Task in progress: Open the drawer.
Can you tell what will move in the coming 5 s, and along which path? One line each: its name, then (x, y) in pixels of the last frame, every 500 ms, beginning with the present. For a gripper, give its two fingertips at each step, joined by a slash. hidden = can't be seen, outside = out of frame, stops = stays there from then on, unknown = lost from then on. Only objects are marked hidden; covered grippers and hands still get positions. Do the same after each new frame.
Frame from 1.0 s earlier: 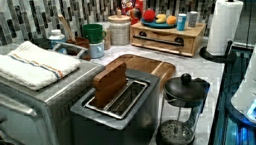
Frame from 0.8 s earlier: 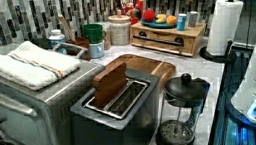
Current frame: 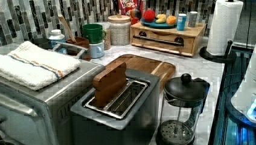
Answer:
black robot gripper: (117, 14)/(138, 10) (129, 25)/(144, 20) (136, 26)/(146, 20) (144, 22)/(153, 16) (150, 20)/(158, 14) (149, 22)/(157, 16) (146, 30)/(154, 24) (147, 42)/(156, 35) (148, 51)/(157, 43) (149, 52)/(158, 45) (147, 51)/(158, 44)

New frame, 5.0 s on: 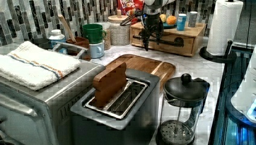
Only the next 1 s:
wooden drawer with black handle: (166, 36) (164, 38) (157, 44)
black robot gripper: (147, 51)/(158, 44) (143, 55)/(154, 47) (133, 62)/(144, 54)

